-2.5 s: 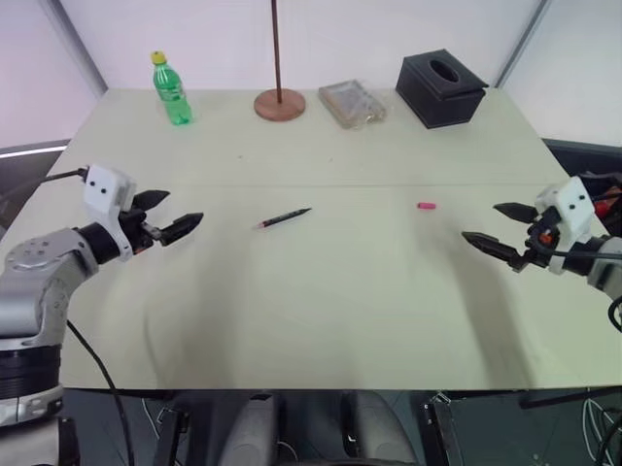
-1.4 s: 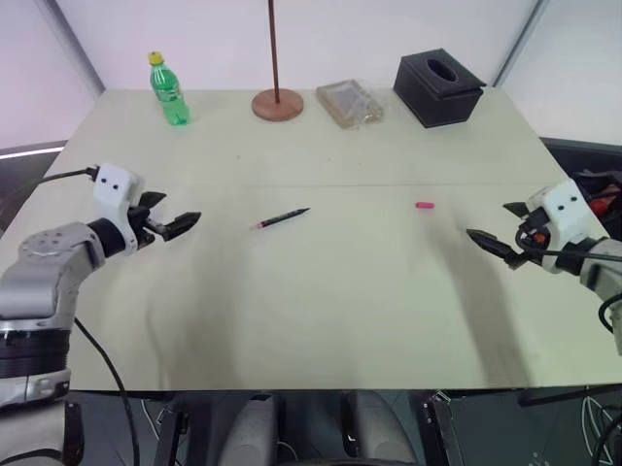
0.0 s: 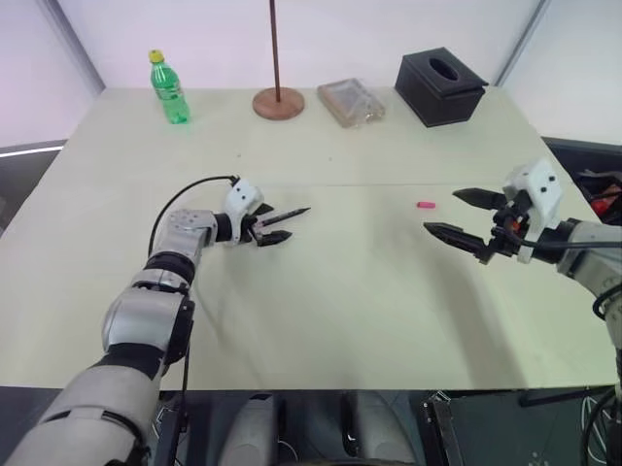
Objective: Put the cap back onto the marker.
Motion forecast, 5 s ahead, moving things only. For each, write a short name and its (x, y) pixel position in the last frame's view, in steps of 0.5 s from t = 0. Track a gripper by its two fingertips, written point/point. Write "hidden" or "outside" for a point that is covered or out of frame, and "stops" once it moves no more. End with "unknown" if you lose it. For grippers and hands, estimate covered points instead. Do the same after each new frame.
black marker: (282, 218) (282, 218) (282, 219) (282, 208) (281, 179) (278, 172) (277, 171) (275, 171) (275, 169) stops
pink marker cap: (427, 205) (427, 205) (427, 205) (425, 204) (420, 202) (418, 201) (418, 201) (418, 201) (416, 201) stops
left gripper: (274, 208)/(293, 234) (285, 208)/(301, 228) (289, 212)/(296, 222) (291, 203)/(293, 208) (291, 173)/(293, 181) (287, 166)/(289, 174) (286, 165)/(288, 173) (286, 165)/(288, 173) (285, 162)/(287, 170) stops
right gripper: (452, 193)/(423, 224) (455, 195)/(424, 225) (459, 195)/(426, 224) (456, 189)/(426, 220) (441, 180)/(419, 213) (427, 184)/(410, 215) (429, 184)/(409, 212) (429, 186)/(408, 213) (427, 188)/(410, 217) (426, 191)/(411, 221) (423, 191)/(411, 222)

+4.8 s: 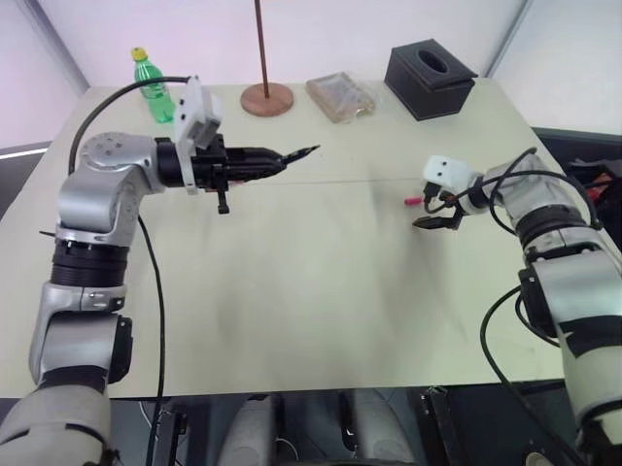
black marker: (274, 166) (270, 169) (266, 170) (268, 172) (268, 170) (265, 169) (260, 170) (257, 173) (258, 175) stops
left gripper: (284, 157)/(287, 166) (280, 160)/(283, 169) (276, 161)/(280, 170) (278, 162)/(282, 171) (278, 159)/(282, 168) (275, 158)/(279, 167) (269, 160)/(273, 168) (266, 163)/(271, 171) (267, 164)/(273, 173) stops
right gripper: (425, 192)/(412, 223) (419, 188)/(407, 217) (414, 182)/(404, 208) (416, 183)/(416, 195) (418, 177)/(409, 202) (414, 176)/(401, 205) (410, 184)/(396, 213) (405, 183)/(388, 210) (404, 183)/(385, 212) stops

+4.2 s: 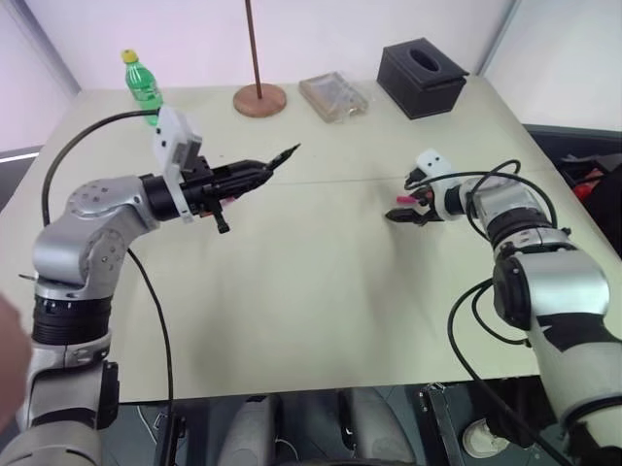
black marker: (259, 175) (261, 174) (263, 174) (265, 171) (251, 190) (277, 183) (289, 188) (301, 192) (305, 195) stops
pink marker cap: (406, 199) (403, 200) (400, 200) (397, 201) (402, 193) (382, 197) (373, 195) (364, 194) (361, 197) (360, 204) (360, 203)
left gripper: (268, 164)/(274, 173) (270, 164)/(276, 172) (272, 163)/(277, 172) (274, 160)/(279, 169) (263, 182)/(266, 190) (291, 178)/(291, 185) (302, 183)/(302, 191) (314, 189)/(314, 198) (317, 193)/(317, 202) stops
right gripper: (404, 186)/(385, 216) (403, 186)/(383, 213) (401, 186)/(381, 211) (399, 199)/(393, 205) (404, 191)/(399, 197) (385, 192)/(382, 202) (376, 191)/(373, 200) (367, 189)/(364, 199) (364, 192)/(361, 202) (363, 199)/(360, 209) (363, 199)/(360, 209)

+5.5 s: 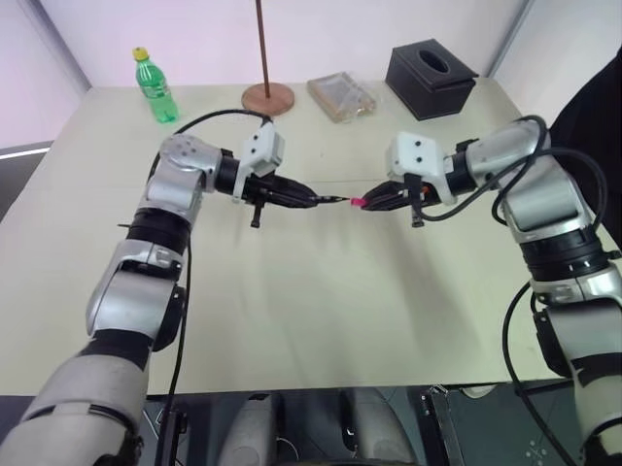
black marker: (306, 198) (313, 200) (320, 199) (313, 206) (305, 203) (299, 196) (299, 203) (297, 202) (319, 200) (288, 223) (212, 214)
pink marker cap: (361, 202) (359, 202) (361, 201) (351, 213) (343, 208) (338, 198) (336, 208) (335, 206) (356, 203) (319, 228) (234, 196)
left gripper: (318, 196)/(318, 205) (321, 198)/(321, 206) (328, 196)/(328, 205) (323, 204)/(321, 212) (317, 201)/(316, 209) (312, 193)/(311, 201) (312, 201)/(311, 209) (312, 200)/(311, 208) (335, 197)/(334, 206) (297, 220)/(295, 227) (220, 205)/(223, 211)
right gripper: (363, 198)/(361, 208) (361, 197)/(358, 207) (363, 197)/(360, 207) (353, 207)/(350, 217) (345, 203)/(342, 214) (341, 192)/(338, 202) (337, 202)/(334, 212) (336, 200)/(333, 210) (330, 189)/(326, 217) (333, 192)/(334, 219) (383, 172)/(370, 198)

